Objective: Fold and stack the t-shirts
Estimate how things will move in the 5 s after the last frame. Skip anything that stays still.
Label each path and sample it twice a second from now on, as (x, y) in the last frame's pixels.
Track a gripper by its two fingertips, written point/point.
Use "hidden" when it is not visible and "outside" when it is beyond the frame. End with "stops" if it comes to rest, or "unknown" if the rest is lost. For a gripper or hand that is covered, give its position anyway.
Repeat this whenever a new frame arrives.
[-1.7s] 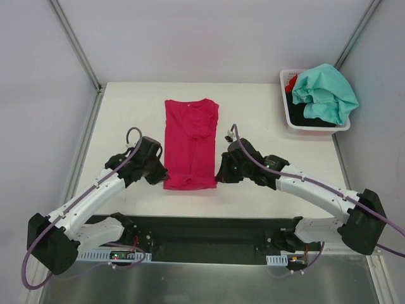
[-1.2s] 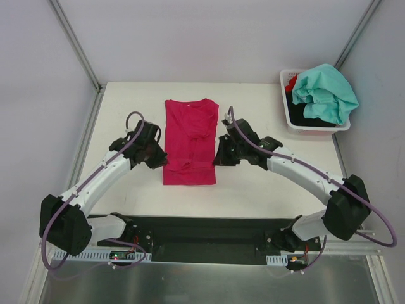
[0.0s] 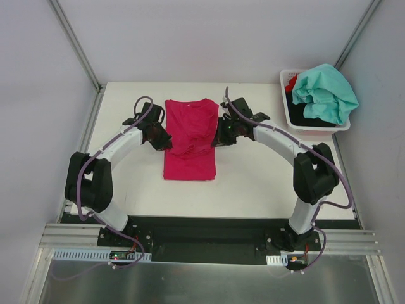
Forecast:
robot's left gripper: (172, 147)/(172, 146) (171, 146)/(171, 145) (169, 144)/(169, 144) (168, 145)/(169, 144) (169, 148)/(169, 147) (172, 154)/(174, 152) (169, 153)/(174, 148) (168, 159)/(173, 155) (169, 161)/(174, 156) (166, 157)/(171, 153) (167, 150)/(171, 146)
robot's right gripper: (212, 145)/(212, 145) (211, 145)/(211, 145) (213, 143)/(213, 143) (210, 138)/(211, 139) (205, 135)/(214, 135) (210, 139)/(219, 140) (210, 141)/(219, 142) (211, 142)/(220, 142) (212, 142)/(220, 142) (212, 144)/(220, 144) (213, 145)/(220, 146)

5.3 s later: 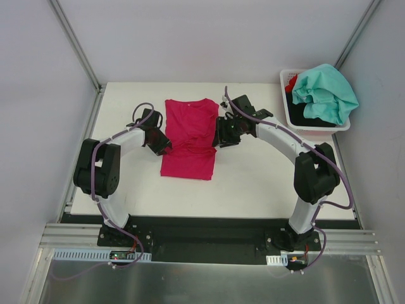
magenta t-shirt: (190, 139) (190, 139) (189, 138) (189, 138) (189, 138) (189, 138) (189, 138) (190, 138) (193, 136) (195, 149) (191, 155)
robot's left gripper: (167, 152)/(171, 148) (169, 150)/(170, 150) (171, 140)/(172, 140) (166, 140)/(168, 137) (149, 130)/(153, 127) (163, 148)/(168, 144) (169, 161)/(174, 158) (169, 166)/(174, 163) (176, 168)/(180, 166) (186, 190)/(190, 188) (179, 181)/(187, 178)
robot's right gripper: (213, 146)/(220, 146) (213, 147)/(220, 147) (214, 148)/(221, 148) (211, 147)/(219, 146) (200, 147)/(206, 143) (195, 160)/(201, 155) (206, 178)/(215, 174) (204, 176)/(213, 172) (202, 173)/(210, 170) (207, 163)/(216, 161) (207, 164)/(216, 161)

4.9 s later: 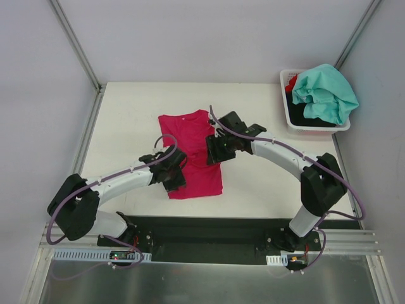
robot's left gripper: (178, 188)/(184, 186) (174, 164)/(183, 160) (172, 173)/(181, 169) (174, 174)/(183, 169) (174, 173)/(183, 168) (172, 172)/(181, 167) (163, 165)/(171, 159) (161, 153)/(168, 147) (157, 149)/(164, 143) (145, 148)/(153, 142) (143, 148)/(151, 142)
robot's right gripper: (208, 164)/(217, 161) (206, 161)/(215, 158) (208, 159)/(217, 157) (209, 161)/(219, 158) (210, 162)/(219, 159) (210, 163)/(220, 160) (210, 165)/(219, 162) (210, 165)/(218, 162) (207, 169)/(216, 166) (191, 174)/(200, 170) (191, 175)/(201, 171)

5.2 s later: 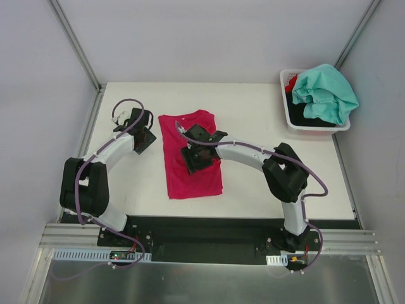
robot's left gripper: (143, 148)/(150, 142) (142, 147)/(149, 140) (142, 148)/(149, 142) (169, 154)/(177, 149) (175, 156)/(183, 153) (172, 155)/(179, 151) (171, 156)/(179, 152) (171, 155)/(178, 152) (172, 157)/(175, 156) stops
robot's right gripper: (190, 173)/(199, 169) (188, 167)/(197, 163) (191, 147)/(200, 143) (204, 143)/(214, 139) (217, 152)/(227, 149) (220, 150)/(230, 148) (217, 150)/(227, 149) (216, 154)/(225, 153) (215, 153)/(224, 152) (214, 154)/(222, 153) (215, 158)/(216, 158)

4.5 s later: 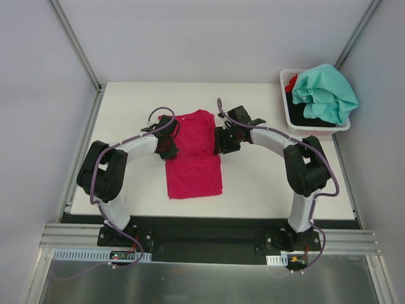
robot's left gripper: (173, 157)/(174, 157) (173, 157)/(174, 157) (172, 156)/(173, 156) (171, 154)/(171, 154) (167, 151)/(168, 151) (167, 153)/(168, 153) (166, 153)/(166, 153) (165, 153)/(166, 153) (160, 151)/(168, 146) (154, 152)/(169, 142) (162, 188)/(175, 179)
robot's right gripper: (214, 154)/(223, 153) (215, 158)/(216, 158) (213, 156)/(213, 156) (210, 153)/(211, 153) (207, 154)/(208, 153) (209, 150)/(210, 150) (211, 149)/(212, 149) (210, 149)/(211, 149) (209, 146)/(216, 144) (220, 148)/(228, 147) (224, 182)/(232, 181)

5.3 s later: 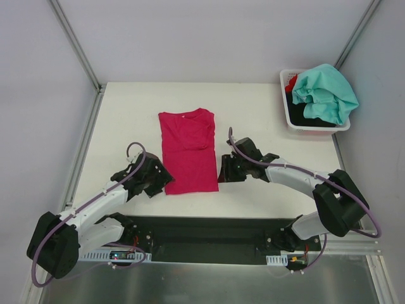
magenta t-shirt: (189, 152) (189, 152) (189, 152) (189, 152) (189, 152) (189, 152) (192, 154) (195, 156) (198, 161) stops
robot's left gripper: (162, 189)/(173, 179) (164, 191)/(174, 183) (166, 191)/(169, 188) (168, 190)/(168, 189) (168, 189)/(168, 189) (168, 189)/(168, 189) (168, 189)/(168, 189) (168, 190)/(168, 190) (171, 190)/(171, 189) (170, 179)/(170, 178) (166, 158)/(167, 158)
robot's right gripper: (218, 181)/(225, 180) (218, 180)/(225, 180) (218, 181)/(225, 180) (214, 183)/(221, 183) (210, 185)/(217, 185) (210, 187)/(217, 186) (216, 191)/(216, 191) (219, 193)/(219, 193) (224, 197)/(224, 197) (228, 184)/(228, 184) (227, 166)/(227, 166)

